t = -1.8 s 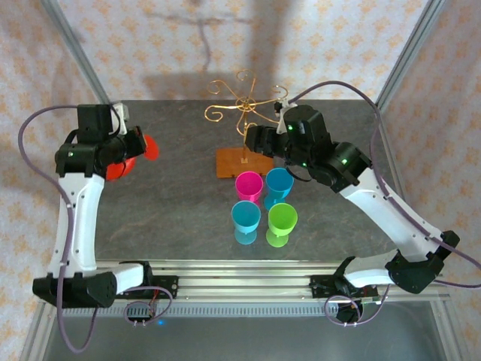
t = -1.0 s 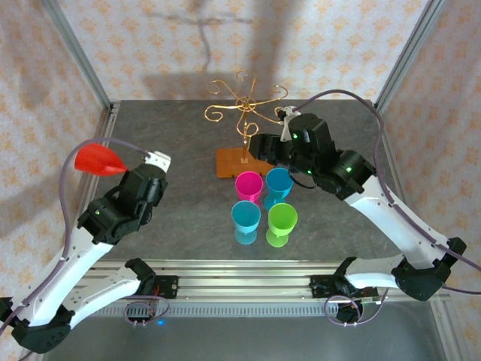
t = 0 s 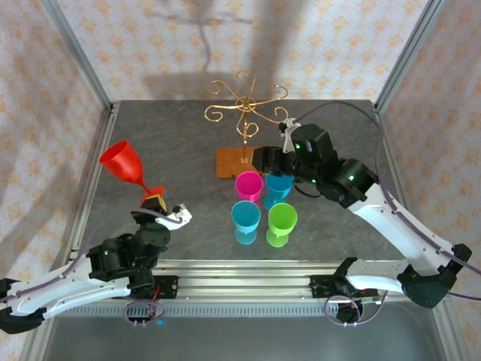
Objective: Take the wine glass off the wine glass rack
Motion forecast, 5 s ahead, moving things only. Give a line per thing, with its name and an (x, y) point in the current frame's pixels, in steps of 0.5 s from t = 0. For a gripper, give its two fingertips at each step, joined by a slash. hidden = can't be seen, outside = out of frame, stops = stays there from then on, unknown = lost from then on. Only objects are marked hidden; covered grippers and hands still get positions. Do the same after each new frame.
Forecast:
red wine glass: (129, 168) (141, 173) (153, 177) (163, 181) (168, 182) (169, 184) (169, 186) (170, 181) (173, 168) (184, 169) (196, 171)
robot's left gripper: (158, 195)/(158, 196) (157, 204)/(157, 204) (165, 211)/(165, 211) (170, 213)/(170, 213) (173, 214)/(173, 214) (174, 214)/(174, 215) (174, 214)/(174, 215) (177, 204)/(170, 221) (176, 204)/(169, 222) (170, 204)/(165, 223) (155, 201)/(155, 219)
robot's right gripper: (254, 155)/(269, 155) (224, 143)/(241, 137) (183, 153)/(200, 138) (163, 174)/(179, 155) (155, 181)/(168, 164) (157, 190)/(166, 176) (164, 186)/(164, 186) (164, 187)/(164, 187) (166, 172)/(167, 172) (180, 160)/(180, 160) (191, 166)/(191, 166)

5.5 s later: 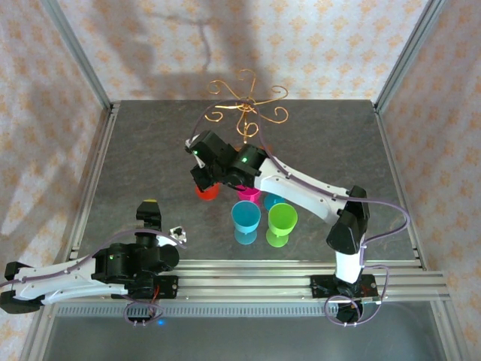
red wine glass: (207, 172) (212, 183) (218, 194) (216, 197) (216, 201) stops
robot's left gripper: (153, 200)/(154, 218) (154, 199)/(155, 217) (154, 198)/(156, 216) (152, 196)/(156, 214) (150, 195)/(156, 213) (151, 195)/(156, 213) (151, 195)/(156, 212) (151, 194)/(156, 211) (131, 171)/(159, 191) (126, 167)/(163, 177) (132, 166)/(161, 159)
robot's right gripper: (199, 174)/(199, 173) (205, 183)/(206, 183) (209, 194)/(209, 194) (209, 196)/(209, 196) (208, 198)/(208, 198) (206, 201)/(209, 200) (200, 203)/(209, 198) (198, 194)/(211, 187) (237, 169)/(254, 164) (306, 166)/(326, 167) (329, 167)/(349, 173)

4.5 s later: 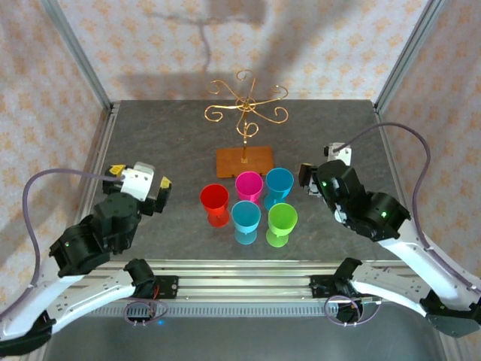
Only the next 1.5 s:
robot's left gripper: (126, 167)/(163, 178) (131, 167)/(161, 160) (134, 163)/(162, 157) (138, 168)/(165, 164)
robot's right gripper: (306, 166)/(326, 167) (328, 166)/(348, 173) (333, 173)/(355, 180) (328, 163)/(354, 170)

